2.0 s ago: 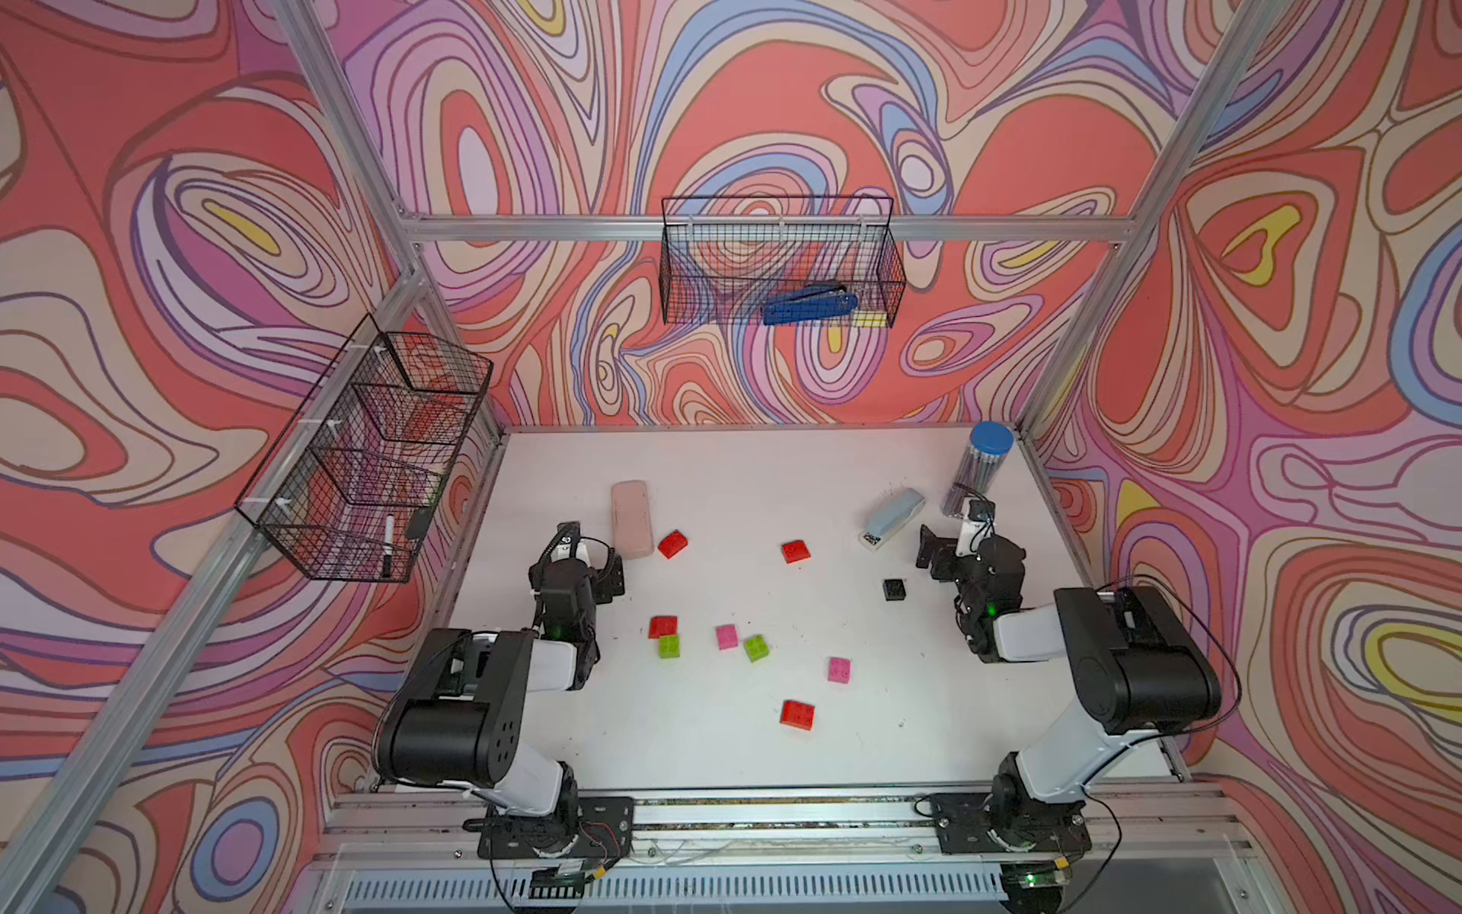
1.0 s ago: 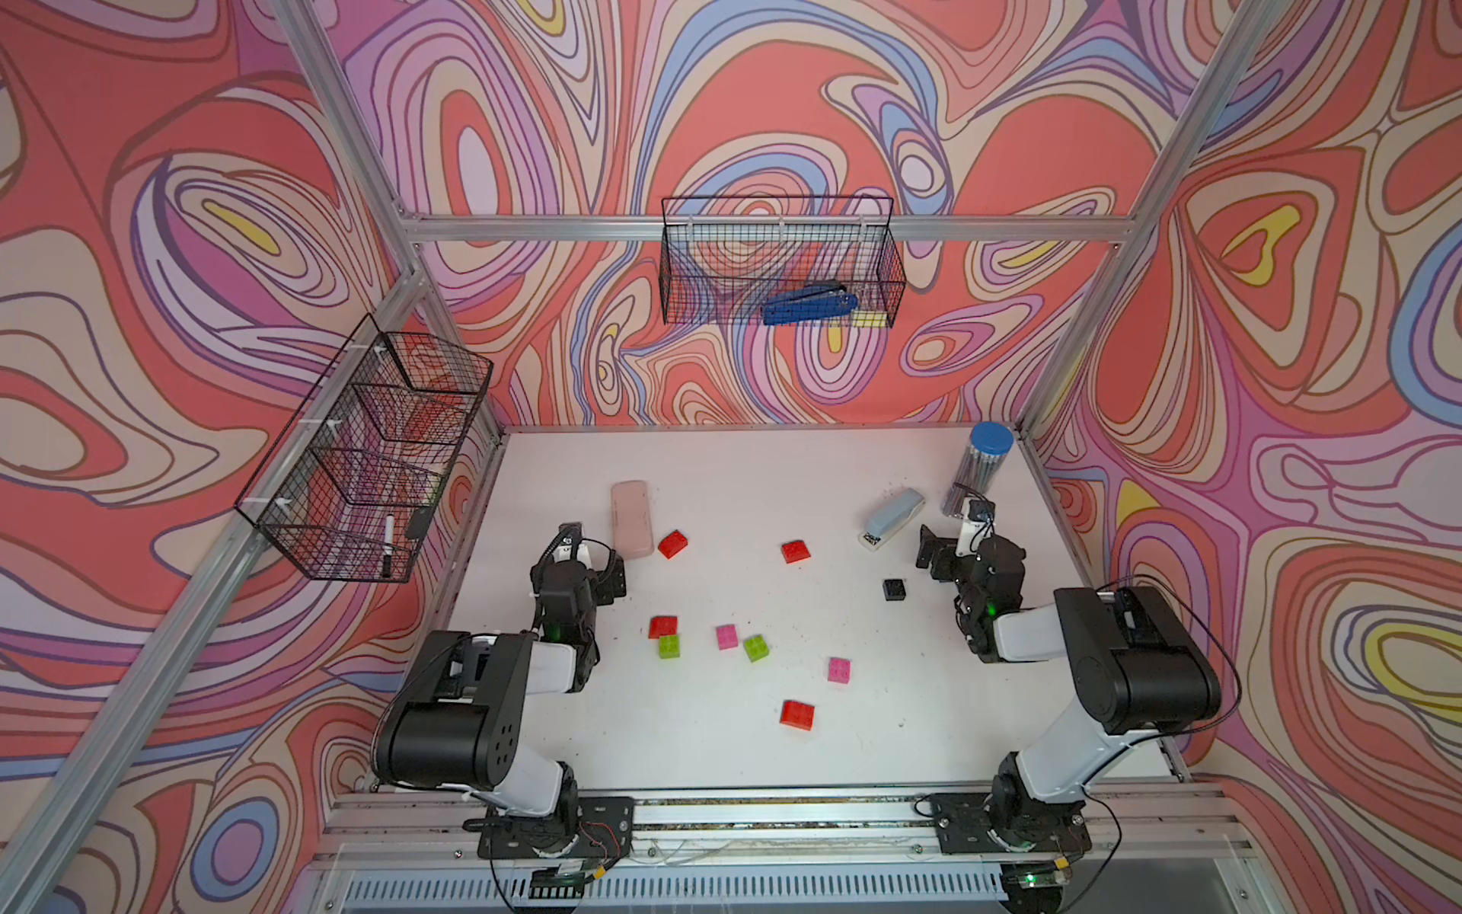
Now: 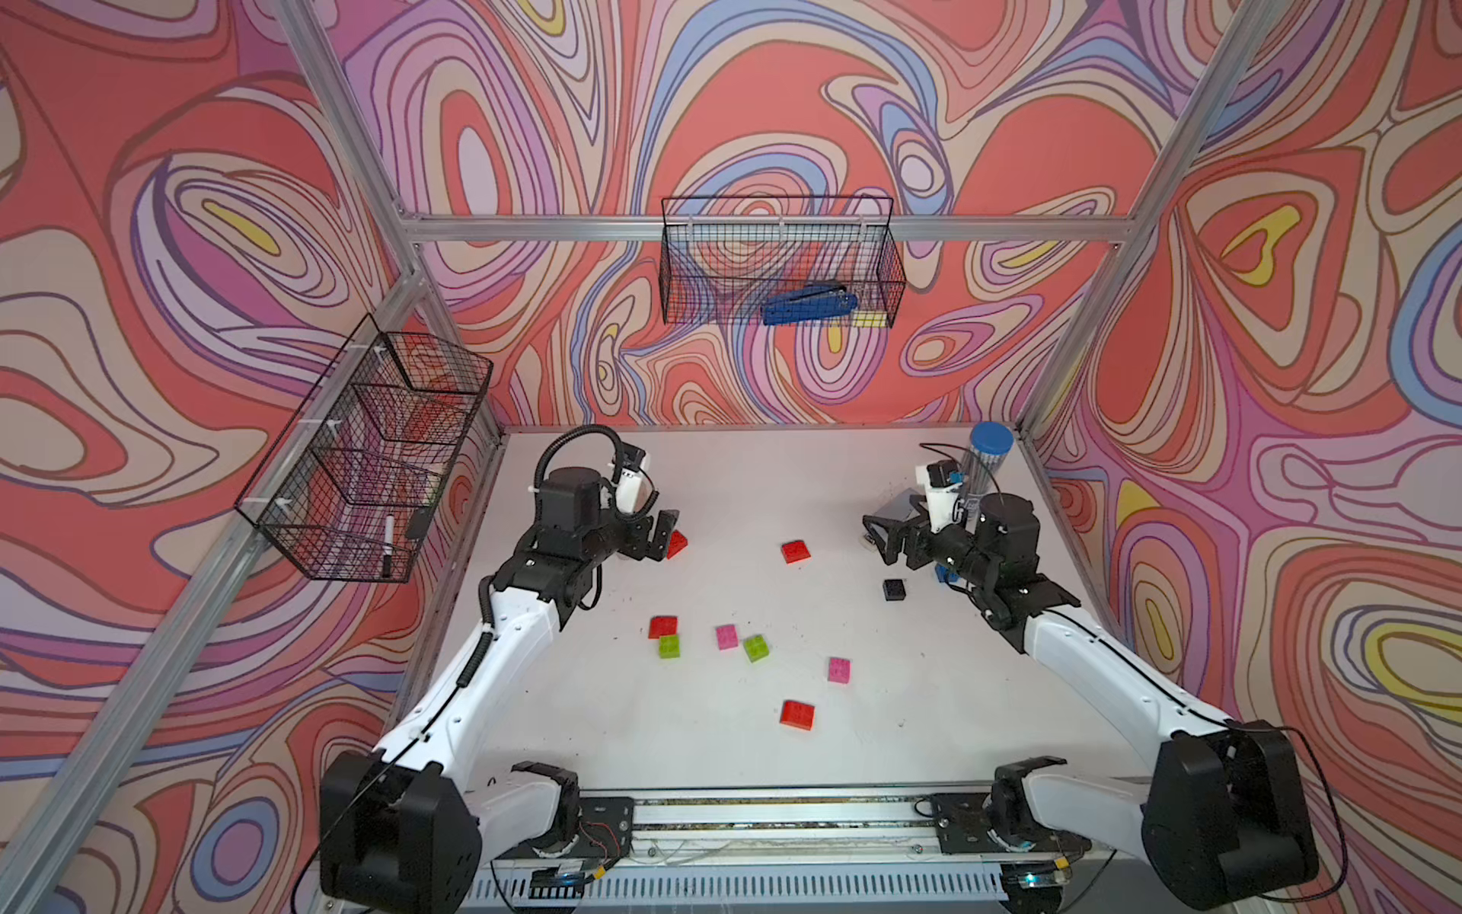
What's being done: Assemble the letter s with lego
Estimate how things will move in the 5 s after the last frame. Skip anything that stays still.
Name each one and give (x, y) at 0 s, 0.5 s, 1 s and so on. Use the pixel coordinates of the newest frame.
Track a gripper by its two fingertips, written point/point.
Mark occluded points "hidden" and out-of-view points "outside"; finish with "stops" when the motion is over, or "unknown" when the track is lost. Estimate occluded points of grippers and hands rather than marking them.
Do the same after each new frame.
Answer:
red lego brick: (672, 544) hidden (672, 544) hidden hidden hidden (689, 552) (727, 568) (749, 584) stops
robot's left gripper: (622, 492)/(677, 515) (652, 523)/(686, 551) (660, 514)/(685, 539) (663, 529)/(683, 550) (667, 534)/(682, 550) (670, 537)/(682, 550) (677, 540)/(686, 551) (722, 556)/(728, 570) (751, 574)/(753, 590) (749, 579)/(750, 594) (747, 567)/(752, 596)
robot's right gripper: (864, 518)/(908, 500) (837, 545)/(877, 522) (821, 557)/(859, 535) (810, 566)/(847, 545) (810, 566)/(847, 545) (811, 566)/(848, 545) (814, 568)/(852, 546) (820, 566)/(860, 544) (826, 576)/(866, 553) stops

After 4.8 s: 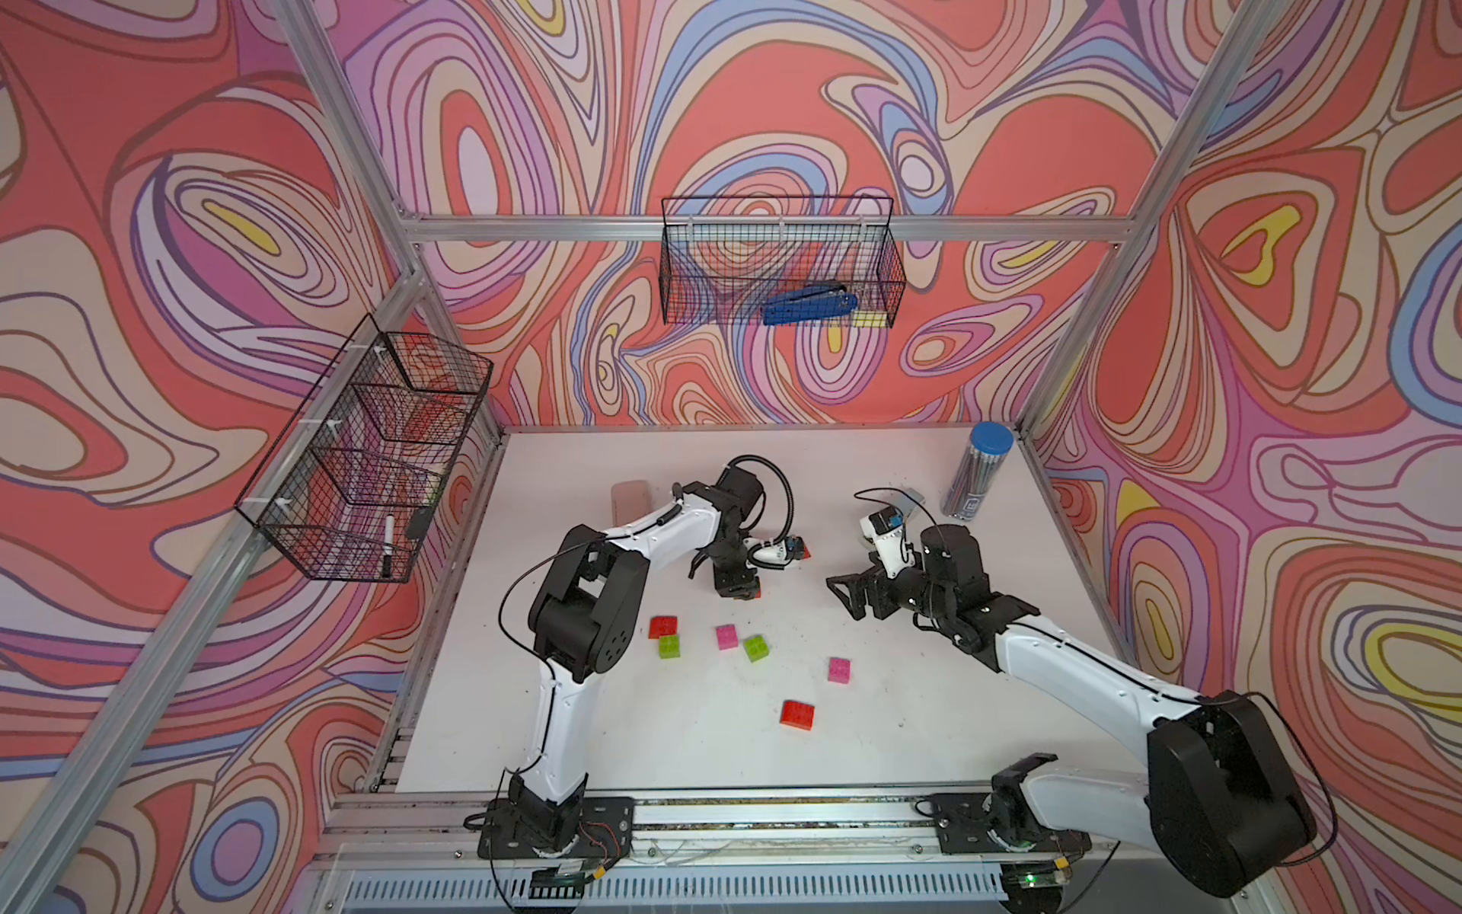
robot's left gripper: (749, 573)/(751, 599) (737, 574)/(748, 607) (728, 619)/(739, 653) (729, 618)/(738, 647) (727, 624)/(734, 645) (728, 626)/(733, 643) (745, 592)/(748, 610) (768, 567)/(769, 584) stops

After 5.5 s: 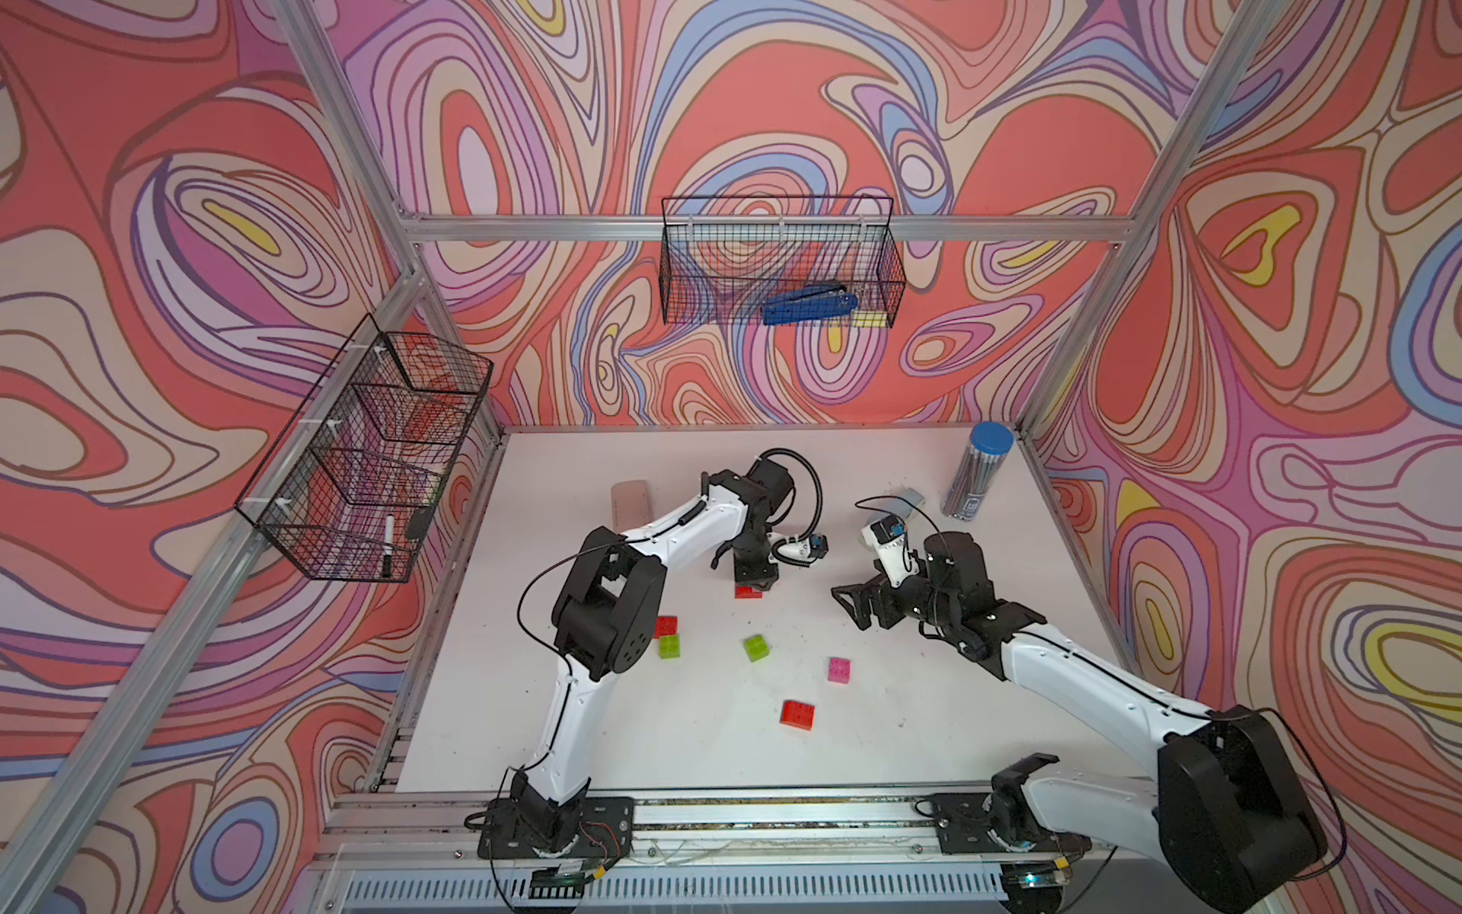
green lego brick: (756, 647) (756, 647) (756, 647) (756, 647) (756, 647) (756, 647) hidden hidden hidden hidden (749, 577)
robot's left gripper: (765, 573)/(766, 588) (767, 572)/(769, 588) (767, 572)/(769, 587) (762, 550)/(769, 580) (745, 591)/(762, 622) (749, 616)/(772, 645) (754, 629)/(771, 652) (754, 636)/(764, 650) (747, 632)/(755, 647) (749, 572)/(755, 588) (758, 566)/(762, 581)

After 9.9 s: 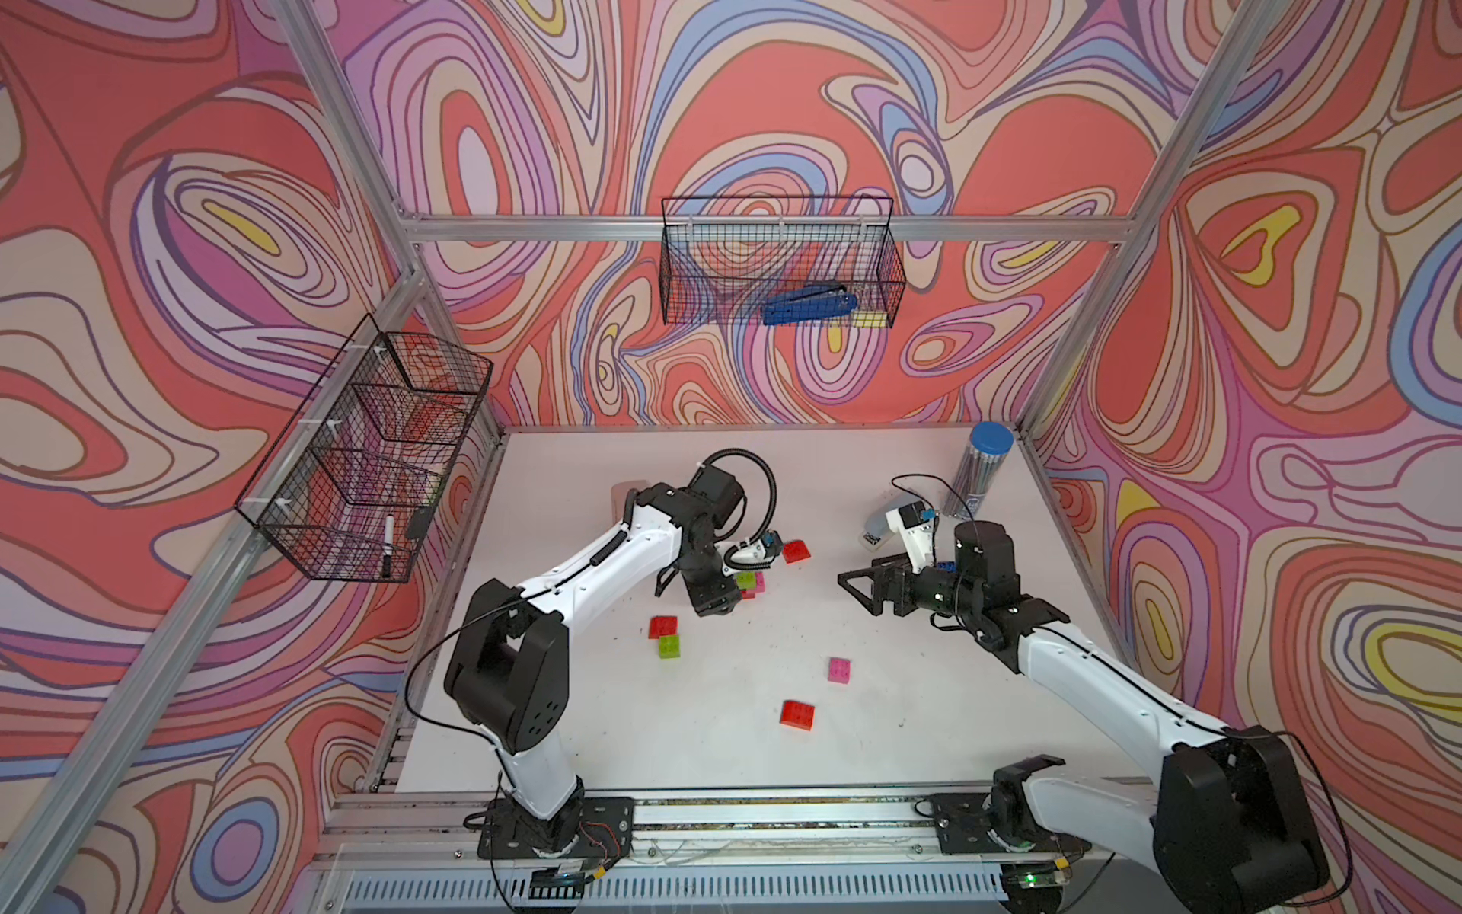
robot's left gripper: (716, 580)/(728, 612) (672, 638)/(687, 671) (654, 651)/(673, 681) (657, 648)/(675, 676) (660, 630)/(679, 659) (670, 634)/(685, 659) (674, 640)/(687, 663) (675, 643)/(688, 667) (673, 645)/(681, 661) (674, 645)/(681, 660) (688, 638)/(696, 653)

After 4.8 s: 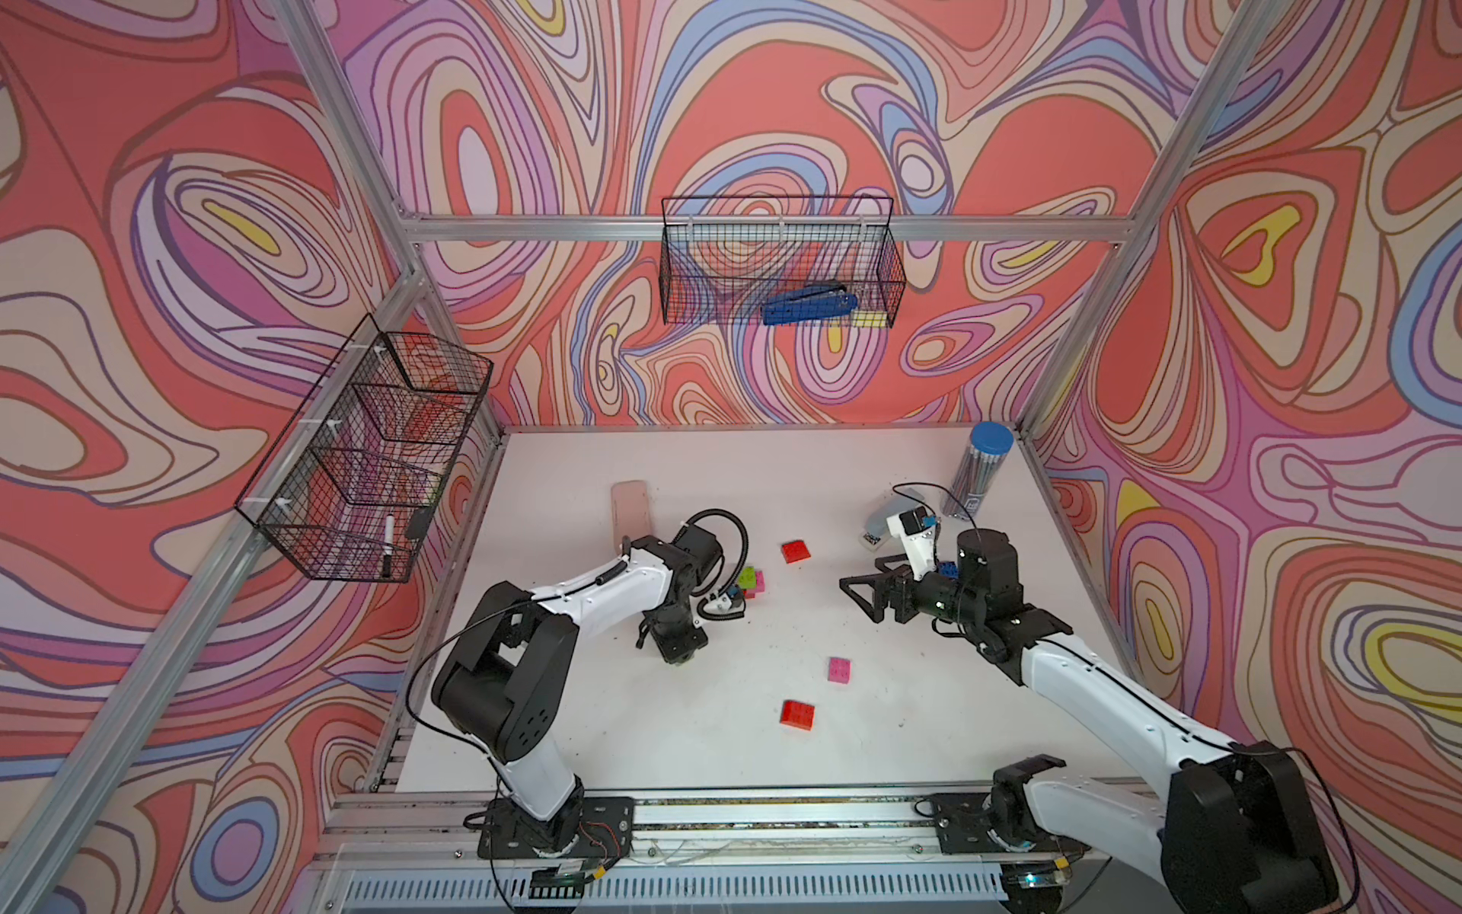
green lego brick: (679, 654) hidden hidden (742, 635) stops
robot's left gripper: (676, 643)/(684, 659) (715, 636)/(722, 652) (737, 623)/(742, 639) (740, 626)/(743, 645) (742, 621)/(744, 648) (732, 596)/(740, 636) (701, 598)/(724, 642) (696, 601)/(721, 646) stops
robot's right gripper: (841, 582)/(874, 564) (842, 581)/(876, 563) (843, 579)/(878, 561) (844, 581)/(878, 563) (844, 578)/(879, 558) (830, 564)/(861, 533) (803, 556)/(819, 516) (800, 571)/(804, 532) (796, 562)/(796, 535) (790, 558)/(790, 544) (791, 573)/(793, 559)

